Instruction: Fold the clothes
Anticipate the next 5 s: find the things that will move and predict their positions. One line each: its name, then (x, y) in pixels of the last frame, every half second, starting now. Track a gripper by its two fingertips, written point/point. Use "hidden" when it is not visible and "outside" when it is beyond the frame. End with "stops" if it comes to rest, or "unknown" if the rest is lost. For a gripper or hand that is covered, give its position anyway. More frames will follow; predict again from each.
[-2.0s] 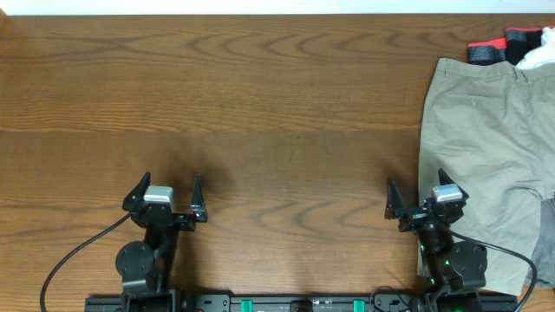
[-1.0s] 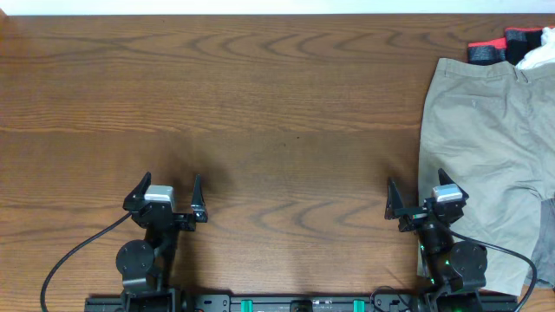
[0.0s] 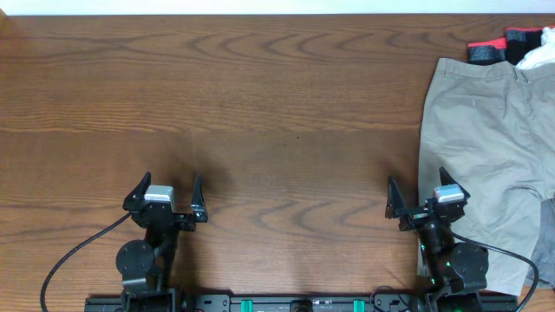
khaki shorts: (493, 166) (493, 166) (493, 166) (493, 166) (493, 166) (493, 166) (493, 166) (493, 166) (483, 161) (455, 153) (416, 144)
robot's left gripper: (153, 175)/(199, 179) (143, 169)/(193, 172) (135, 146)/(185, 145) (153, 139)/(197, 135) (154, 137)/(198, 132) (155, 139)/(198, 134) (167, 140)/(210, 136) (167, 140)/(211, 136) (167, 137)/(211, 134) (167, 134)/(210, 131) (159, 135)/(204, 132)
robot's right gripper: (390, 177)/(437, 168) (393, 167)/(444, 152) (372, 101)/(416, 91) (390, 92)/(430, 98) (427, 55)/(463, 65) (429, 48)/(457, 61) (429, 64)/(447, 73) (441, 75)/(446, 78) (446, 45)/(446, 45) (375, 22)/(375, 22) (278, 38)/(278, 38)

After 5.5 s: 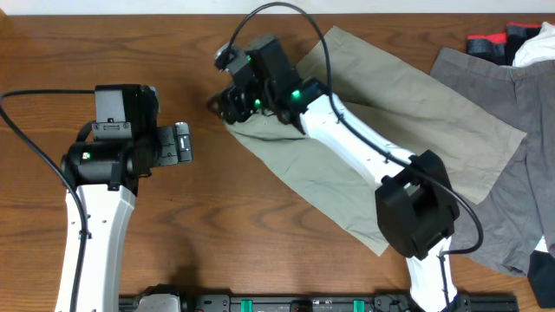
khaki shorts: (377, 135) (373, 136) (373, 136) (353, 141) (303, 155) (271, 164) (265, 166) (265, 166) (238, 153) (214, 143) (214, 143)
robot's left gripper: (137, 144)/(185, 138) (174, 115)/(209, 111) (223, 111)/(241, 108) (222, 130)/(223, 130) (158, 181)/(159, 181) (112, 181)/(125, 170) (195, 91)/(196, 91) (232, 110)/(232, 111) (179, 87)/(179, 87) (143, 96)/(154, 92) (92, 103)/(125, 89)
robot's right gripper: (210, 106)/(229, 89) (294, 77)/(319, 73) (330, 86)/(354, 86) (332, 88)/(357, 87) (338, 87)/(365, 85) (329, 90)/(355, 87) (330, 93)/(345, 91) (329, 103)/(342, 102) (331, 106)/(346, 105) (332, 112)/(354, 109) (333, 121)/(357, 119)

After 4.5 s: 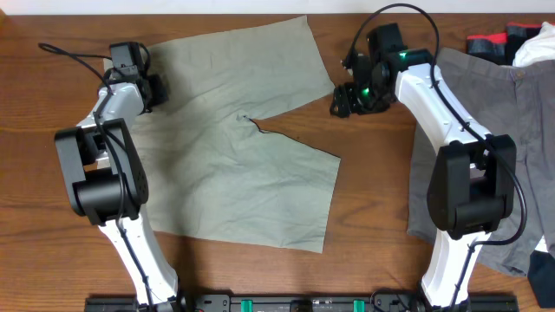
robot's left gripper: (143, 96)/(154, 92) (92, 103)/(125, 89) (63, 215)/(89, 183) (82, 239)/(95, 207) (86, 218)/(94, 198) (104, 205)/(104, 205) (111, 220)/(111, 219) (107, 225)/(107, 224) stops
robot's right gripper: (332, 112)/(354, 109) (333, 121)/(357, 119) (343, 99)/(371, 94) (344, 109)/(373, 105) (344, 110)/(373, 107) (351, 139)/(377, 139) (327, 217)/(352, 212) (339, 246)/(361, 243) (336, 247)/(353, 245) (340, 239)/(358, 237) (333, 245)/(351, 239)

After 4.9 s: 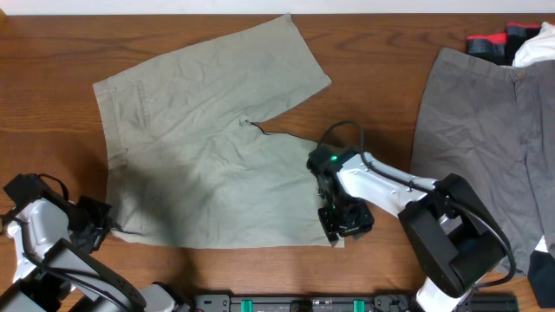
khaki shorts: (219, 145) (219, 145) (219, 145) (216, 143) (210, 135) (202, 123) (199, 122) (199, 122) (199, 123) (200, 128) (203, 134)
robot's left gripper: (108, 226)/(108, 225) (109, 228)/(109, 227) (109, 228)/(109, 227) (109, 229)/(110, 228) (97, 218)/(97, 217) (95, 218)/(96, 217) (91, 211)/(92, 210) (94, 211)/(95, 210) (94, 213)/(95, 212) (97, 215)/(98, 214) (98, 219)/(99, 218)
robot's right gripper: (333, 244)/(352, 239) (337, 243)/(345, 241) (340, 242)/(341, 241) (339, 232)/(339, 232) (332, 181)/(332, 181) (342, 136)/(342, 136) (342, 118)/(342, 118) (344, 123)/(344, 123) (341, 124)/(341, 124) (337, 140)/(337, 140) (340, 171)/(340, 171)

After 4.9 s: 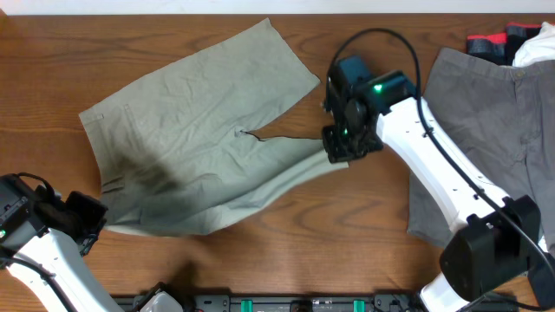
khaki shorts: (201, 133) (208, 139) (212, 154) (213, 160) (213, 160) (239, 151) (254, 146) stops
robot's left gripper: (98, 219)/(99, 218) (97, 221)/(98, 219) (90, 229)/(102, 210) (99, 211)/(99, 210) (103, 212)/(104, 211) (103, 212)/(104, 210) (112, 230)/(122, 212) (134, 245)/(142, 224) (139, 253)/(146, 223) (135, 225)/(136, 216) (151, 205)/(151, 205)
robot's right gripper: (337, 160)/(337, 160) (347, 199)/(352, 198) (329, 179)/(343, 176) (287, 87)/(293, 85) (287, 86)/(291, 86) (334, 79)/(337, 79) (346, 79)/(356, 80) (335, 62)/(357, 61) (339, 73)/(362, 71) (339, 75)/(362, 74) (339, 78)/(363, 76)

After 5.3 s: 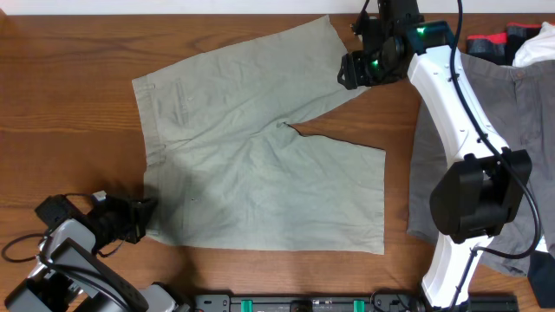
robot's left gripper: (154, 199)/(154, 198) (155, 222)/(155, 208) (108, 254)/(114, 228) (115, 265)/(120, 241) (132, 241)/(140, 221) (141, 235)/(146, 225) (149, 232)/(150, 231) (126, 211)/(126, 210) stops
robot's right gripper: (339, 79)/(363, 75) (348, 79)/(373, 76) (353, 79)/(379, 77) (353, 84)/(380, 84) (352, 86)/(379, 87) (352, 88)/(380, 88) (353, 92)/(380, 93) (365, 134)/(392, 137) (365, 193)/(376, 195) (355, 207)/(355, 207) (351, 254)/(368, 255)

